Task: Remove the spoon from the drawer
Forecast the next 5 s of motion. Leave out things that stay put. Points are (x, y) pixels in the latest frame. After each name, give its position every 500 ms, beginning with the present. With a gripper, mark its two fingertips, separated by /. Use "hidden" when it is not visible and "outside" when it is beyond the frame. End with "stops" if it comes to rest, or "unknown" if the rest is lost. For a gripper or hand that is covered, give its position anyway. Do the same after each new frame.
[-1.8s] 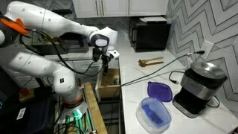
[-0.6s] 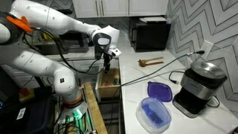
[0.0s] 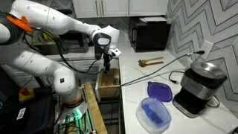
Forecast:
gripper: (106, 73)/(105, 67) (104, 73)/(102, 66) (105, 72)/(105, 65) (103, 75)/(105, 70) (103, 77)/(105, 71) (102, 78)/(105, 72) (103, 79)/(106, 74) (106, 82)/(109, 76) (107, 85)/(110, 79) (108, 86)/(111, 80) (108, 86)/(111, 80)

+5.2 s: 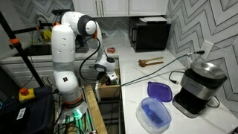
pink plastic spoon: hidden hidden hidden hidden (111, 81) (110, 80) (110, 77) (109, 75) (109, 75) (111, 70) (115, 61)
gripper: (108, 86)/(110, 81) (109, 85)/(110, 83) (111, 85)/(111, 84) (110, 82)/(110, 82) (111, 78)/(111, 78) (110, 78)/(110, 77) (108, 76)/(109, 75) (107, 73)/(108, 72) (108, 73)/(108, 72) (108, 67)/(109, 67) (113, 61)/(113, 60)

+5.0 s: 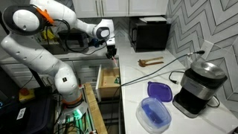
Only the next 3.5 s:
pink plastic spoon: (115, 61) (122, 60) (126, 64) (127, 66) (129, 67) stops
gripper: (113, 61)/(113, 60) (120, 60)/(121, 59) (125, 64)/(126, 64) (127, 66)/(128, 65) (127, 65)/(132, 61) (125, 62)/(131, 57) (122, 55)/(126, 51) (121, 51)/(121, 47)

